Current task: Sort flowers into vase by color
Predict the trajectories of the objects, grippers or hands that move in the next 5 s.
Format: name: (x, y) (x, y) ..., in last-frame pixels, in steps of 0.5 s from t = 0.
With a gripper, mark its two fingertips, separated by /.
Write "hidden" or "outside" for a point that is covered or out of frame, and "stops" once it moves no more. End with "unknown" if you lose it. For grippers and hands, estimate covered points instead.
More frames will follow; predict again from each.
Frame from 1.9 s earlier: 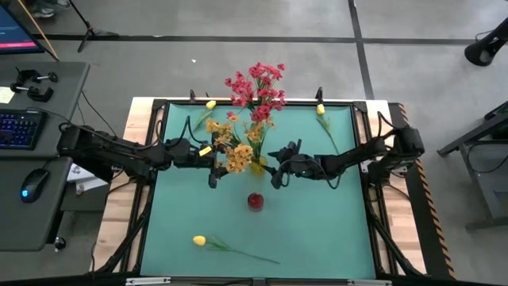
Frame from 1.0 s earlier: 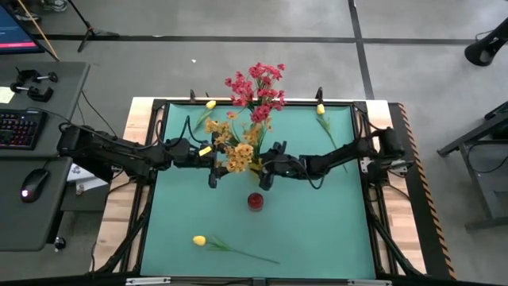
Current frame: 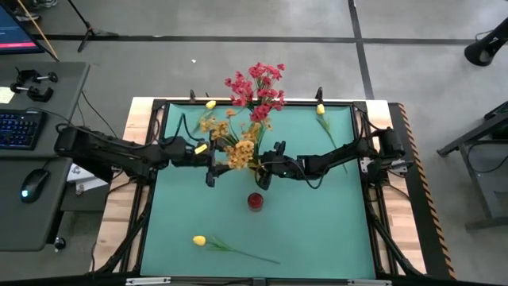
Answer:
yellow flower bunch: (223, 141) (213, 141) (219, 144) (222, 144) (211, 143) (197, 151) (196, 173) (204, 182) (203, 180) (204, 177) (206, 173)
yellow flower bunch: (248, 145) (245, 145) (246, 147) (244, 149) (246, 153) stops
robot's left gripper: (239, 151)/(239, 165) (228, 147)/(228, 162) (234, 150)/(233, 165) (230, 148)/(229, 163) (215, 142)/(214, 157) (194, 144)/(187, 160) (172, 187)/(154, 196) (193, 207)/(180, 214) (194, 191)/(195, 201) (194, 182)/(200, 190) (199, 179)/(206, 187)

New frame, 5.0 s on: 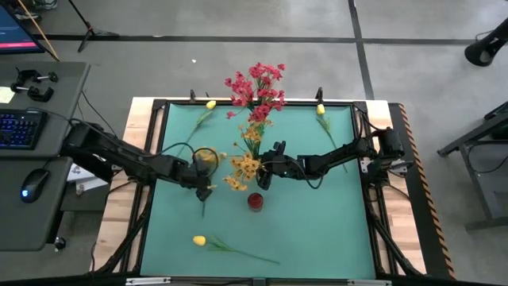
yellow flower bunch: (206, 173) (211, 173) (210, 168) (203, 150) (197, 160) (185, 160) (181, 156) (210, 151) (217, 148) (235, 133) (245, 135)
robot's left gripper: (199, 179)/(206, 187) (199, 180)/(199, 180) (198, 179)/(198, 179) (194, 164)/(194, 164) (201, 171)/(201, 171) (187, 182)/(187, 182) (193, 162)/(193, 162) (224, 156)/(224, 156) (228, 154)/(228, 154) (239, 138)/(239, 138) (249, 147)/(249, 148)

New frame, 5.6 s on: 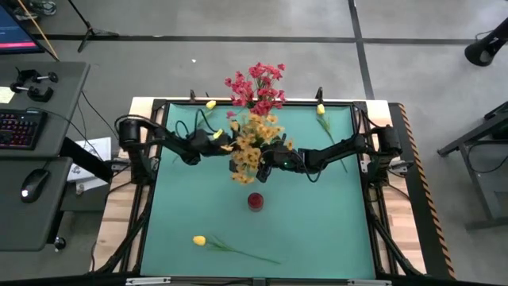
yellow flower bunch: (256, 137) (255, 138) (254, 139) (249, 142) (245, 146) (246, 146) (248, 143) (251, 140) (250, 142) stops
yellow flower bunch: (249, 151) (250, 151) (250, 152) (254, 152) (258, 153) stops
robot's left gripper: (259, 144)/(259, 144) (259, 144)/(259, 144) (255, 147)/(255, 147) (253, 150)/(253, 151) (252, 150)/(252, 159) (244, 150)/(243, 162) (227, 139)/(225, 149) (231, 153)/(224, 163) (227, 160)/(217, 171) stops

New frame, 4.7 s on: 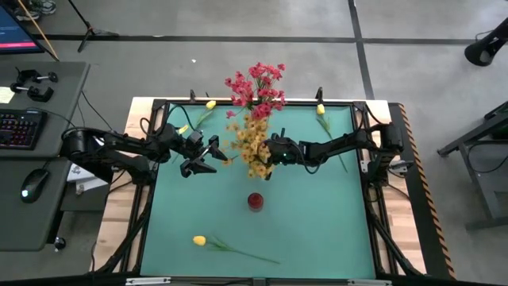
yellow flower bunch: (257, 149) (260, 150) (256, 146) (254, 143) (255, 141) stops
robot's right gripper: (250, 162)/(254, 150) (250, 161)/(254, 150) (251, 162)/(257, 147) (252, 165)/(258, 148) (264, 164)/(271, 147) (288, 170)/(299, 157) (298, 170)/(310, 158) (313, 149)/(329, 141) (317, 130)/(332, 128) (320, 131)/(330, 130) (325, 137)/(326, 137)

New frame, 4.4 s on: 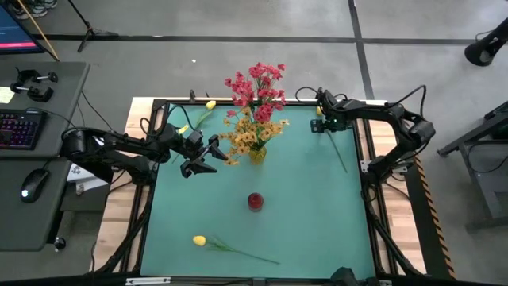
yellow tulip: (329, 133) (326, 131) (323, 130) (304, 135) (282, 161) (271, 171) (263, 179) stops
robot's right gripper: (319, 131)/(331, 130) (324, 134)/(325, 134) (320, 127)/(320, 127) (298, 141)/(298, 141) (277, 164)/(277, 164) (264, 177)/(264, 177) (259, 182)/(259, 182) (258, 182)/(258, 177) (258, 187)/(259, 173) (262, 186)/(264, 171) (272, 194)/(274, 180)

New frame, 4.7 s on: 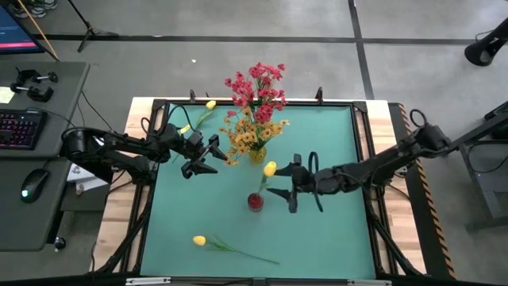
yellow tulip: (196, 128) (196, 128) (196, 128) (196, 128) (196, 128) (195, 128) (195, 128) (194, 125) (197, 115) (201, 141) (205, 167)
robot's left gripper: (228, 160)/(218, 171) (228, 161)/(219, 172) (224, 154)/(213, 166) (217, 126)/(217, 136) (188, 120)/(199, 125) (186, 123)/(198, 128) (193, 125)/(200, 128) (195, 123)/(195, 123) (197, 114)/(197, 114) (188, 161)/(188, 161) (183, 193)/(183, 193)
robot's right gripper: (267, 188)/(269, 174) (274, 194)/(276, 181) (275, 193)/(278, 180) (276, 193)/(279, 180) (276, 186)/(280, 174) (275, 180)/(280, 168) stops

